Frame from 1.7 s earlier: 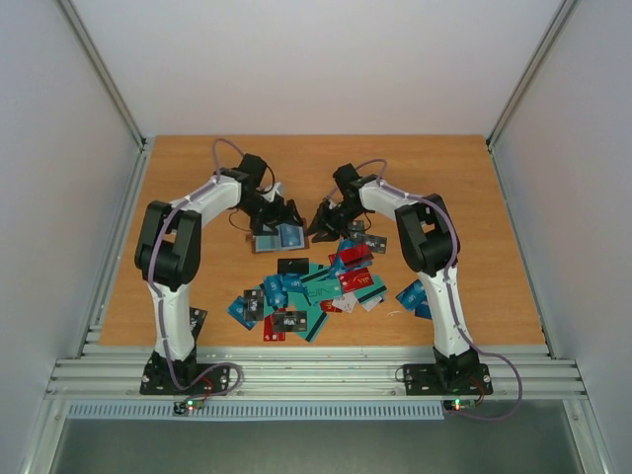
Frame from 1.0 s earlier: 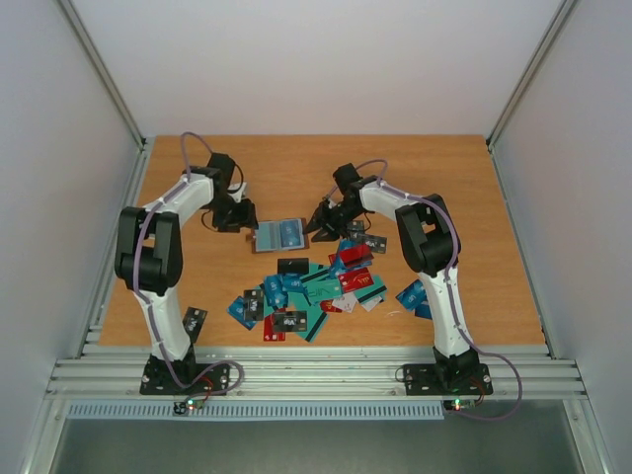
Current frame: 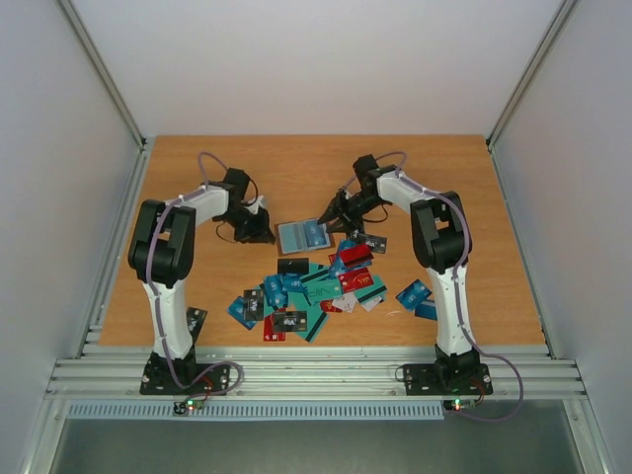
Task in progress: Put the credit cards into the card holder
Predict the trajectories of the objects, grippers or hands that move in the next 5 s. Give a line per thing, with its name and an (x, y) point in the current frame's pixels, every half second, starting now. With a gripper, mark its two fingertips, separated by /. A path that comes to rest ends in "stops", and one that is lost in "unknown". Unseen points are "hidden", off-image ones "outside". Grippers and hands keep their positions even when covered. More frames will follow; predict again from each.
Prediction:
robot's left gripper: (273, 240)/(274, 239) (278, 238)/(279, 238) (280, 237)/(281, 236) (279, 235)/(280, 235) (286, 237)/(287, 237) (291, 239)/(292, 239) (289, 238)/(289, 237) (289, 238)/(289, 237) (289, 238)/(290, 236) (279, 241)/(283, 235) (290, 231)/(295, 230)
robot's right gripper: (317, 222)/(324, 226) (329, 231)/(338, 232) (321, 240)/(330, 241) (314, 234)/(322, 237) (295, 216)/(300, 218) (284, 217)/(289, 219) (309, 181)/(315, 183) (321, 219)/(327, 220) (301, 229)/(306, 231) stops

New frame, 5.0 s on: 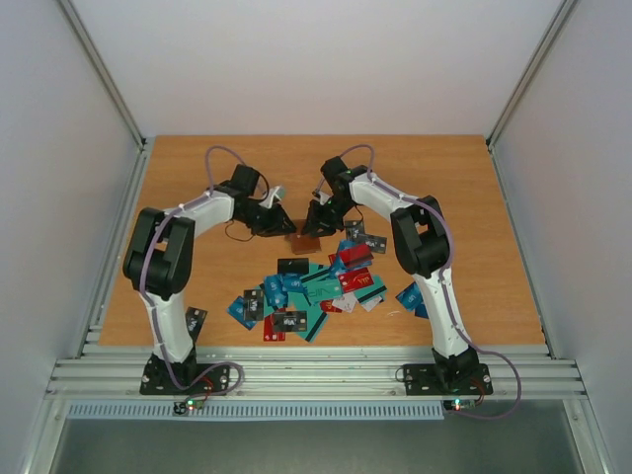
robot's left gripper: (292, 231)/(296, 230) (289, 239)/(292, 238) (260, 231)/(266, 231) (280, 241)/(284, 240) (289, 236)/(293, 235) (292, 233)/(292, 233) (296, 234)/(296, 234) (291, 228)/(292, 228) (289, 231)/(292, 231) (289, 235)/(296, 236) (294, 238)/(298, 238)

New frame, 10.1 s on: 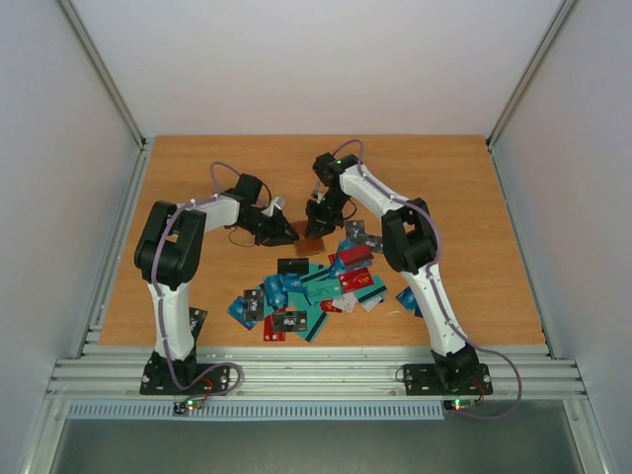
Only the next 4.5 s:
robot's left gripper: (296, 241)/(301, 238) (303, 234)/(308, 231) (289, 228)/(293, 227) (289, 240)/(292, 239) (296, 242)/(299, 241) (299, 237)/(302, 236) (302, 235)/(305, 234) (303, 233)/(306, 232) (312, 227)/(315, 226) (301, 206)/(313, 205)
robot's right gripper: (306, 236)/(311, 236) (303, 237)/(308, 237) (304, 237)/(308, 237) (304, 237)/(308, 237) (304, 237)/(308, 237) (304, 237)/(308, 237) (304, 237)/(308, 237) (304, 236)/(309, 236) (306, 217)/(331, 216) (344, 205)/(374, 196)

